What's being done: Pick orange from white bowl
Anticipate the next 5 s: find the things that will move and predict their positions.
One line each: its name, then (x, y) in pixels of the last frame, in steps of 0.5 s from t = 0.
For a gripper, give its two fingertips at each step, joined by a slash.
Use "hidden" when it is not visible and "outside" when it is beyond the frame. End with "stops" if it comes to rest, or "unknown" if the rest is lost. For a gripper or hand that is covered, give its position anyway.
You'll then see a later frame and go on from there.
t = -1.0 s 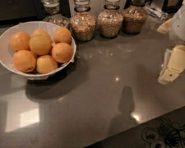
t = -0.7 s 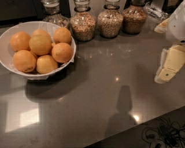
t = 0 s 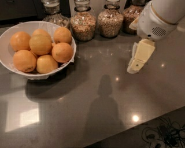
robot gripper with cream fingers: (130, 71)/(130, 27) (114, 67)/(113, 21) (104, 66)/(104, 19) (97, 66)/(99, 20) (87, 67)/(93, 23) (76, 67)/(85, 24) (70, 66)/(76, 23) (58, 62)/(58, 18) (47, 58)/(44, 16) (46, 58)/(43, 18) (44, 58)/(41, 19)

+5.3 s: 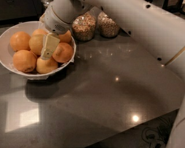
yellowish orange: (40, 45) (40, 45) (40, 45) (40, 45) (40, 45) (40, 45) (40, 45) (40, 44) (40, 44) (40, 44) (40, 41)
robot gripper with cream fingers: (43, 58)/(40, 20) (41, 58)/(38, 22) (40, 58)/(37, 23) (39, 57)/(37, 25) (39, 56)/(37, 27) (39, 57)/(37, 29) (38, 57)/(37, 31) (38, 55)/(37, 33) (38, 54)/(37, 34) (38, 54)/(37, 34) (38, 51)/(37, 30)

